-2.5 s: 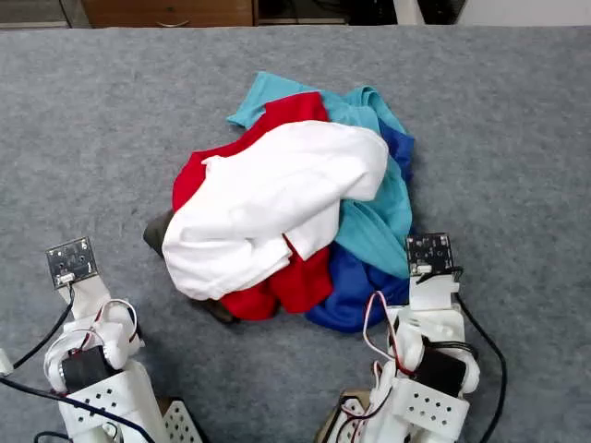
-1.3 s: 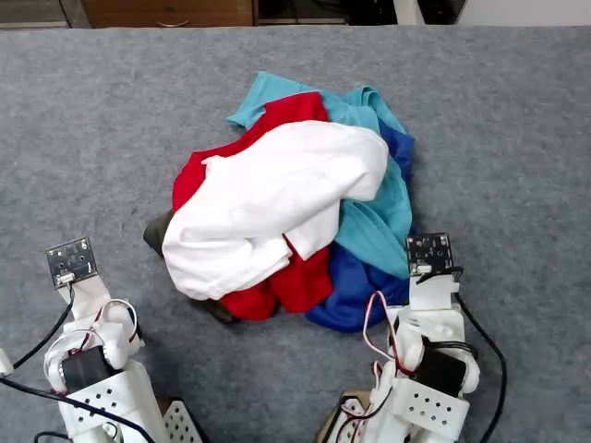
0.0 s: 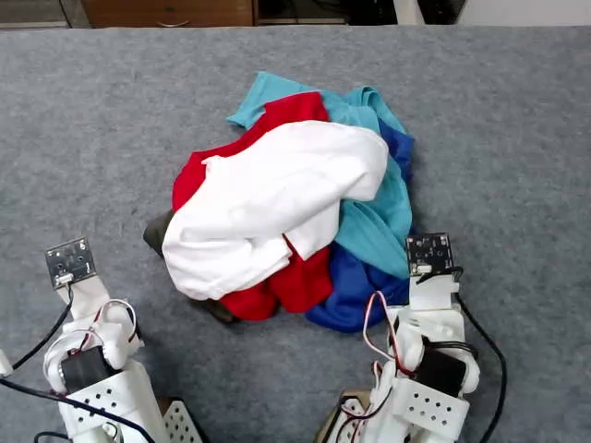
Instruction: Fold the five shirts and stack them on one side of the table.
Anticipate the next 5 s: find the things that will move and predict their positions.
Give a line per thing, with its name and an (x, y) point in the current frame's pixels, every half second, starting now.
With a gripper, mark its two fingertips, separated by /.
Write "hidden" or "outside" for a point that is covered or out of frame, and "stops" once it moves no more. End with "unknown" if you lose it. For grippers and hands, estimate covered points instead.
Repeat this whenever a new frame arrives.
white shirt: (270, 205) (270, 205) (270, 205) (270, 205) (270, 205) (270, 205) (270, 205) (270, 205) (272, 206) (193, 188) (93, 166)
red shirt: (260, 212) (260, 212) (260, 212) (260, 212) (260, 212) (260, 212) (260, 212) (260, 212) (260, 212) (181, 212) (82, 211)
left gripper: (120, 338)/(131, 335) (118, 329)/(130, 323) (122, 313)/(135, 305) (133, 287)/(149, 280) (173, 261)/(192, 262) (196, 222)/(243, 246) (202, 213)/(254, 242) (216, 223)/(265, 251) (238, 240)/(256, 250) (163, 230)/(172, 232) (62, 212)/(72, 210)

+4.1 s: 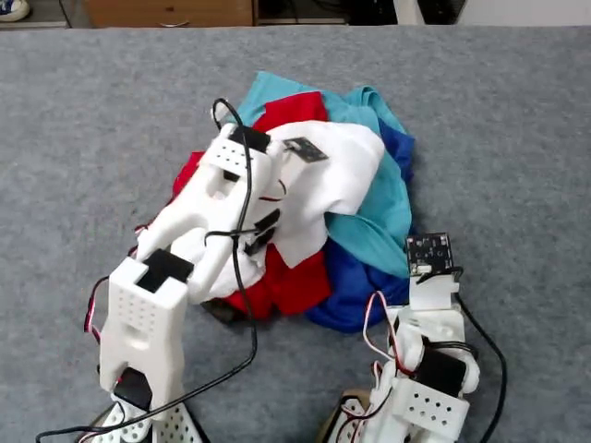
white shirt: (272, 206) (173, 184) (73, 161) (38, 186) (42, 211) stops
red shirt: (260, 212) (162, 212) (63, 211) (41, 237) (54, 257) stops
dark olive shirt: (238, 239) (238, 239) (238, 239) (238, 239) (238, 239) (238, 239) (238, 239) (228, 234) (211, 224) (155, 175) (88, 109)
royal blue shirt: (360, 242) (360, 242) (360, 242) (360, 242) (360, 242) (360, 242) (360, 242) (350, 236) (333, 227) (260, 190) (150, 154)
turquoise shirt: (341, 161) (341, 161) (341, 161) (341, 161) (341, 161) (341, 161) (341, 161) (338, 158) (335, 155) (304, 147) (259, 143)
left gripper: (243, 244)/(253, 249) (142, 226)/(152, 228) (42, 208)/(51, 206) (1, 224)/(10, 222) (25, 197)/(74, 189) (152, 206)/(212, 210) (249, 239)/(292, 257) (258, 228)/(288, 244) (247, 201)/(265, 210) (175, 157)/(189, 158) (78, 115)/(95, 112)

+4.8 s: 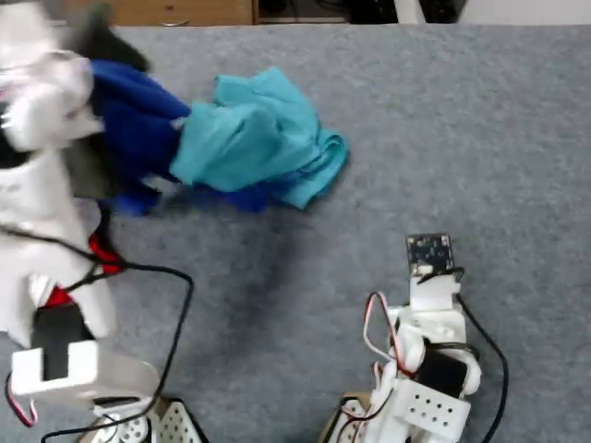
royal blue shirt: (166, 143) (125, 169) (84, 196) (51, 218) stops
turquoise shirt: (260, 139) (257, 148) (253, 157) (250, 164) (250, 164) (250, 164) (250, 164) (250, 164) (251, 163) (257, 158) (251, 159)
left gripper: (78, 115)/(95, 112) outside outside outside outside (13, 220)/(57, 190) (69, 234)/(107, 217) (125, 249)/(156, 244) (175, 255)/(199, 260) (202, 229)/(216, 233) (193, 189)/(206, 191)
right gripper: (408, 327)/(420, 329) (408, 327)/(420, 329) (408, 327)/(420, 329) (408, 327)/(420, 329) (408, 327)/(420, 329) (426, 275)/(439, 276) (433, 268)/(447, 269) (440, 262)/(454, 262) (446, 257)/(461, 257) stops

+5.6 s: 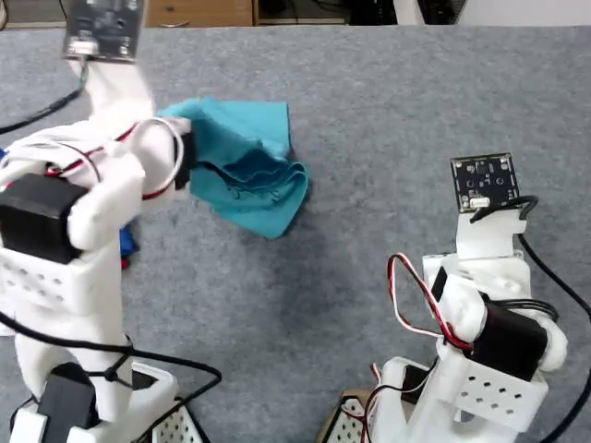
turquoise shirt: (242, 162) (247, 164) (253, 166) (258, 224) (258, 222) (258, 221) (258, 221) (258, 221) (258, 221) (259, 221) (262, 218)
left gripper: (173, 138)/(187, 138) (242, 162)/(257, 163) (311, 185)/(328, 189) (269, 216)/(306, 223) (114, 187)/(143, 186) (31, 221)/(50, 215) (20, 233)/(37, 226) stops
right gripper: (445, 256)/(460, 256) (467, 259)/(482, 258) (490, 262)/(504, 261) (484, 269)/(498, 267) (413, 273)/(429, 264) (371, 280)/(390, 268) (337, 287)/(361, 270) (328, 290)/(348, 276) (325, 293)/(338, 282) (331, 284)/(341, 279) (344, 258)/(354, 253)

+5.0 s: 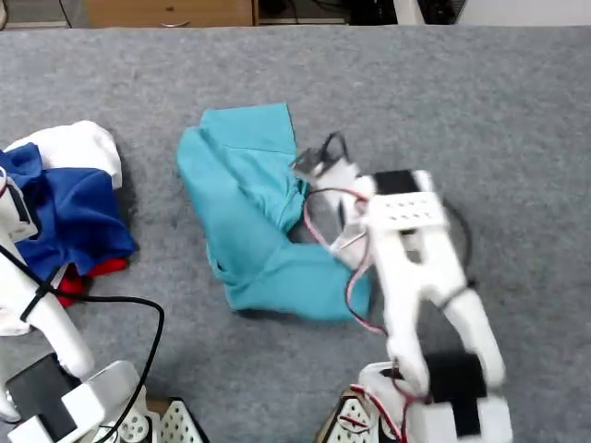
turquoise shirt: (262, 218) (289, 197) (332, 188) (341, 198) (351, 208) (353, 210) (353, 210) (353, 210) (353, 209) (325, 166) (297, 124)
left gripper: (20, 235)/(37, 228) (32, 232)/(50, 226) (87, 232)/(108, 232) (176, 250)/(195, 259) (265, 268)/(283, 286) (315, 268)/(330, 291) (334, 267)/(346, 284) (339, 276)/(347, 285) (341, 262)/(349, 269) (232, 161)/(242, 165) (123, 59)/(136, 62)
right gripper: (344, 258)/(354, 253) (411, 196)/(423, 188) (485, 182)/(498, 174) (498, 199)/(511, 192) (511, 216)/(524, 211) (513, 220)/(526, 215) (513, 220)/(526, 215) (513, 220)/(526, 215) (513, 220)/(526, 215) (530, 167)/(544, 164) (547, 114)/(562, 113)

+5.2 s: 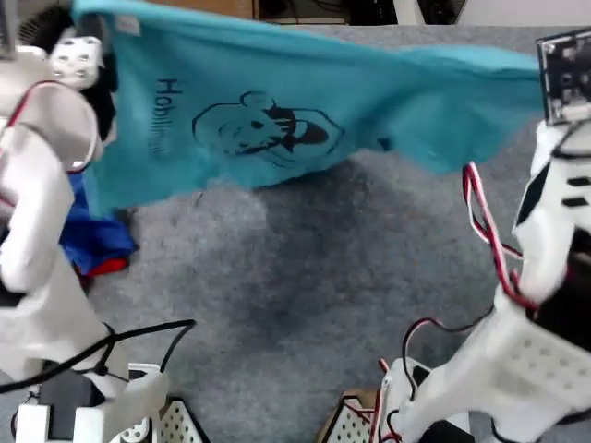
turquoise shirt: (286, 107) (301, 127) (316, 147) (313, 187) (319, 204) (282, 210) (206, 246) (199, 259) (186, 267) stops
left gripper: (79, 18)/(93, 20) (43, 46)/(55, 48) (7, 73)/(17, 76) (0, 100)/(4, 102) (17, 120)/(22, 122) (53, 125)/(66, 126) (66, 142)/(79, 142) (41, 190)/(54, 188) (4, 204)/(11, 201) (0, 205)/(2, 201) (0, 205)/(2, 201)
right gripper: (554, 92)/(569, 92) (571, 71)/(579, 73) (588, 50)/(589, 55) (589, 99)/(589, 103) (589, 135)/(589, 139) (563, 140)/(585, 138) (486, 168)/(534, 152) (384, 206)/(417, 185) (273, 275)/(293, 249) (217, 312)/(226, 283) (211, 312)/(219, 281)

